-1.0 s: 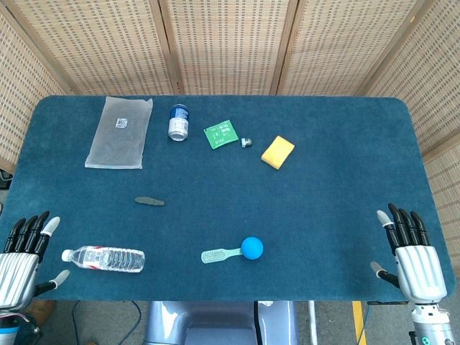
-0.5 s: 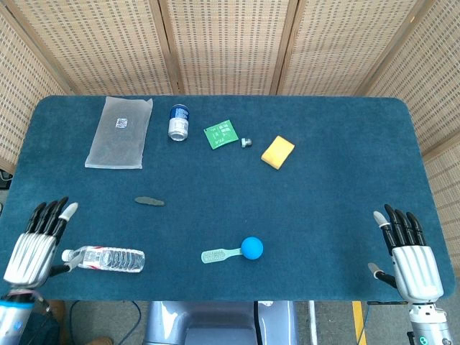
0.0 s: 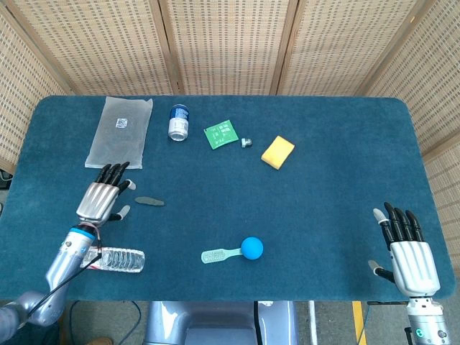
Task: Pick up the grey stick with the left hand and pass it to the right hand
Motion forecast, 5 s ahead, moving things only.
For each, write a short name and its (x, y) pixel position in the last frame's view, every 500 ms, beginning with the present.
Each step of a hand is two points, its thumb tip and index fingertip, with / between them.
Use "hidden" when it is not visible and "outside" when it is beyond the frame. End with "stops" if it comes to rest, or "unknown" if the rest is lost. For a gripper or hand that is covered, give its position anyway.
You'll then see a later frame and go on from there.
grey putty stick: (149, 201) (149, 201) (149, 201) (151, 201) (151, 202) (151, 201) (153, 197) (180, 203) (224, 207) (249, 210) (260, 215)
left hand: (129, 207)/(134, 188) (133, 204)/(137, 193) (139, 206)/(142, 196) (142, 206)/(144, 197) (143, 204)/(144, 198) (144, 203)/(144, 198) (145, 199)/(147, 193) (172, 206)/(173, 199) (217, 212)/(219, 205) (242, 214)/(244, 208) (253, 219)/(255, 213)
right hand: (369, 261)/(374, 209) (369, 260)/(374, 208) (369, 260)/(374, 208) (369, 260)/(374, 208) (369, 260)/(374, 208) (368, 261)/(373, 208) (369, 261)/(373, 208) (350, 249)/(346, 200) (312, 236)/(302, 196) (282, 224)/(272, 197) (271, 221)/(264, 203)

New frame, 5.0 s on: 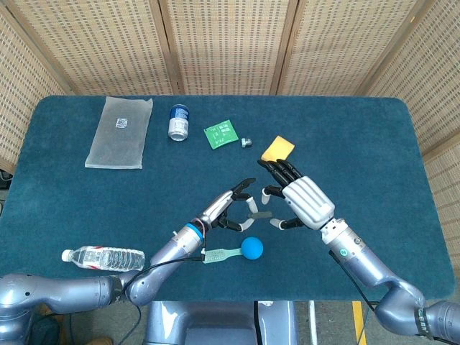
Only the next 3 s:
grey putty stick: (260, 215) (260, 217) (260, 217) (260, 217) (260, 215) (254, 208) (275, 206)
left hand: (253, 219)/(255, 213) (253, 221)/(255, 214) (254, 221)/(256, 215) (253, 220)/(255, 214) (251, 218)/(253, 212) (231, 208)/(233, 202) (187, 188)/(188, 183)
right hand: (271, 221)/(264, 203) (268, 221)/(264, 207) (267, 219)/(266, 211) (268, 219)/(268, 213) (270, 219)/(270, 214) (276, 213)/(277, 208) (291, 204)/(294, 199)

